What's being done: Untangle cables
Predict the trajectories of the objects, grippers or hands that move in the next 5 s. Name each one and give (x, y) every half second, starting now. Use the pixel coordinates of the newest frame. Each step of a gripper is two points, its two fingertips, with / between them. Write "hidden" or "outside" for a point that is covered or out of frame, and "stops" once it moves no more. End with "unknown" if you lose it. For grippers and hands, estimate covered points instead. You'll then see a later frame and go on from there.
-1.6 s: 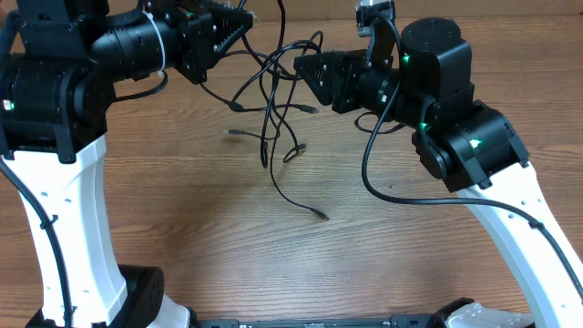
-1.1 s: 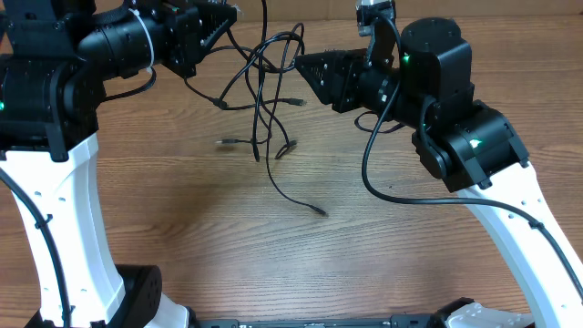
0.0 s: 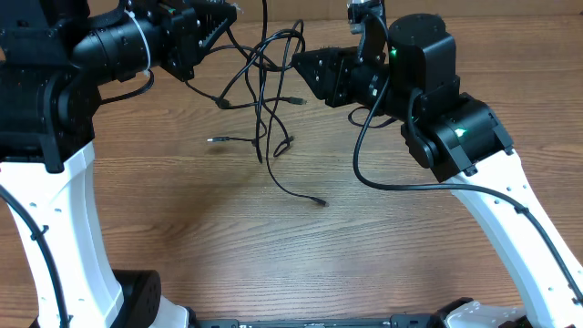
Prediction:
black cable with dark plugs: (259, 82) (264, 86) (253, 90) (178, 91) (242, 95) (286, 103) (316, 116) (310, 141) (308, 150) stops
black cable with silver plug: (258, 88) (263, 91) (256, 93) (196, 93) (244, 103) (302, 128) (350, 151) (349, 155) stops
thin black cable: (269, 128) (271, 130) (263, 131) (219, 132) (240, 125) (292, 137) (338, 151) (334, 154) stops
robot's left gripper: (234, 13)/(234, 13) (242, 18)/(242, 18) (239, 21)/(240, 21) (122, 32)/(123, 32) (225, 19)/(225, 19) (295, 73)/(295, 73) (304, 42)/(327, 52) (247, 24)/(312, 55) (214, 43)/(283, 70) (213, 49)/(281, 75) (209, 57)/(277, 83)
robot's right gripper: (297, 60)/(311, 58) (300, 60)/(307, 59) (308, 59)/(308, 59) (540, 36)/(540, 36) (447, 55)/(447, 55) (407, 65)/(407, 65) (394, 73)/(422, 68) (323, 119)/(355, 91) (307, 123)/(325, 104) (304, 116)/(321, 102) (303, 109)/(319, 96)

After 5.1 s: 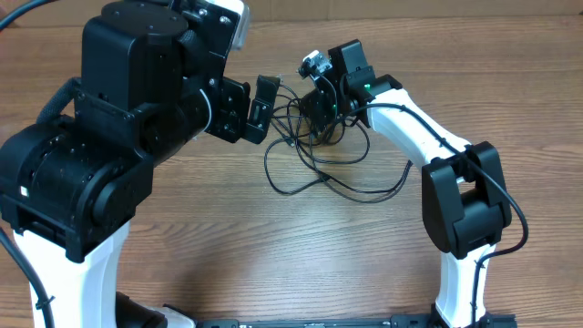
black cable with dark plugs: (308, 150) (308, 150) (308, 150) (334, 100) (402, 72) (506, 83) (572, 116) (561, 160) (544, 143) (570, 85) (557, 47)
robot's left gripper: (209, 58)/(276, 84) (208, 58)/(276, 84) (208, 58)/(276, 84) (209, 55)/(277, 81) (233, 51)/(294, 74) (214, 61)/(279, 86) (230, 100)/(277, 122) (229, 100)/(288, 128) (232, 92)/(290, 119) (228, 81)/(281, 103) (221, 90)/(279, 114)
robot's right gripper: (303, 106)/(319, 93) (304, 102)/(321, 92) (313, 110)/(313, 110) (338, 34)/(338, 34) (453, 37)/(453, 37) outside outside outside outside outside outside

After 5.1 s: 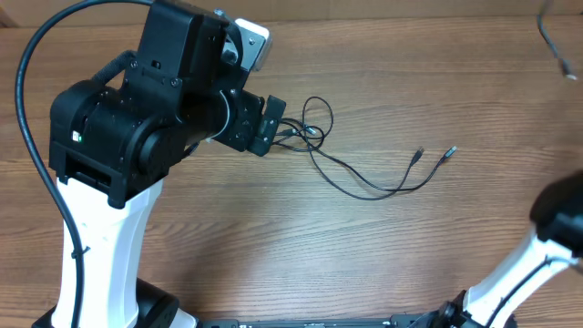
black cable with dark plugs: (552, 41) (547, 66) (540, 88) (524, 89) (520, 90) (517, 91) (515, 91) (520, 91) (537, 91) (550, 91) (550, 91)
robot's left gripper: (221, 89)/(278, 115) (221, 80)/(275, 105) (221, 80)/(273, 104) (220, 85)/(272, 109) (220, 89)/(271, 112) (227, 91)/(277, 116) (228, 92)/(278, 116) (229, 92)/(279, 117) (235, 82)/(282, 106) (239, 84)/(283, 107) (237, 89)/(281, 112)
robot's right gripper: outside outside outside (572, 33)/outside (541, 38)/(559, 68) (522, 98)/(522, 98) (508, 114)/(508, 114) (521, 83)/(521, 83) (574, 87)/(574, 87) outside (532, 60)/(532, 60)

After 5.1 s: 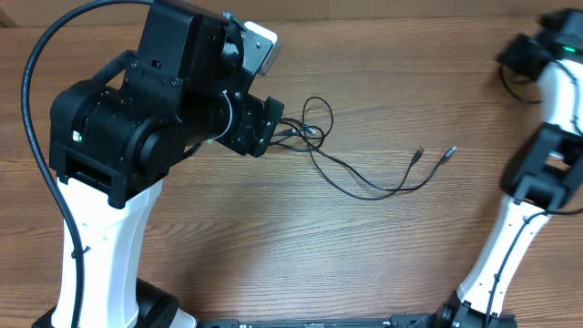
black cable with dark plugs: (550, 91) (547, 87) (548, 90) (557, 104) (562, 117) (558, 121) stops
robot's left gripper: (236, 93)/(280, 116) (236, 94)/(279, 117) (237, 93)/(279, 115) (237, 93)/(279, 115) (239, 89)/(280, 111) (238, 88)/(277, 109) (245, 86)/(282, 105) (252, 65)/(288, 84) (227, 9)/(275, 27) (150, 24)/(209, 38) (137, 39)/(196, 51)
robot's right gripper: (509, 52)/(509, 52) (489, 46)/(489, 46) (490, 57)/(490, 57) (551, 81)/(551, 81) (577, 99)/(577, 99) outside outside outside (468, 27)/(474, 25) (304, 89)/(319, 86) (301, 109)/(317, 107)

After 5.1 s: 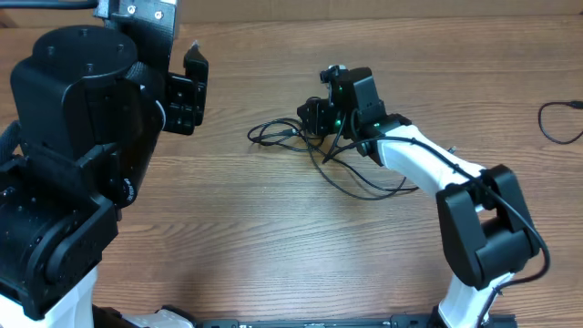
black cable with silver plug: (348, 153) (348, 153) (347, 153) (346, 153) (346, 153) (346, 153) (343, 152) (340, 151) (323, 133) (303, 110) (300, 71)
thin black cable: (326, 155) (326, 155) (325, 155) (324, 155) (324, 155) (324, 155) (323, 156) (321, 157) (312, 157) (300, 158) (290, 162)
robot's left gripper: (137, 41)/(195, 53) (137, 47)/(195, 59) (138, 55)/(194, 68) (138, 58)/(194, 71) (140, 64)/(193, 75) (141, 66)/(193, 78) (142, 67)/(192, 78) (141, 67)/(193, 78) (113, 67)/(165, 72) (106, 70)/(158, 75) (106, 73)/(157, 78)
robot's right gripper: (302, 112)/(317, 110) (301, 117)/(316, 115) (299, 114)/(299, 114) (289, 57)/(289, 57) (272, 95)/(309, 85) (272, 105)/(299, 107) (282, 105)/(315, 117) (294, 112)/(294, 112) outside outside outside

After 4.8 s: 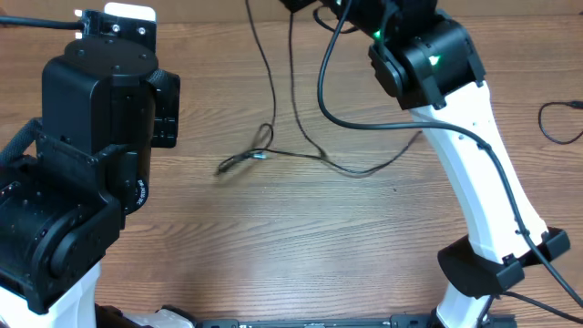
black cable with silver plug: (291, 96) (312, 35) hidden (554, 111) hidden (571, 151) (568, 150) (568, 160) (565, 157) (553, 120) (552, 115)
thin black cable: (293, 159) (284, 167) stops
robot's left gripper: (105, 71)/(158, 76) (107, 75)/(156, 80) (107, 74)/(156, 79) (107, 74)/(156, 79) (106, 74)/(157, 79) (108, 75)/(157, 80) (116, 76)/(162, 82) (116, 76)/(161, 82) (117, 76)/(160, 82) (120, 75)/(163, 81) (128, 76)/(165, 80)
robot's right gripper: outside outside outside outside outside outside outside outside outside outside (555, 34)/outside

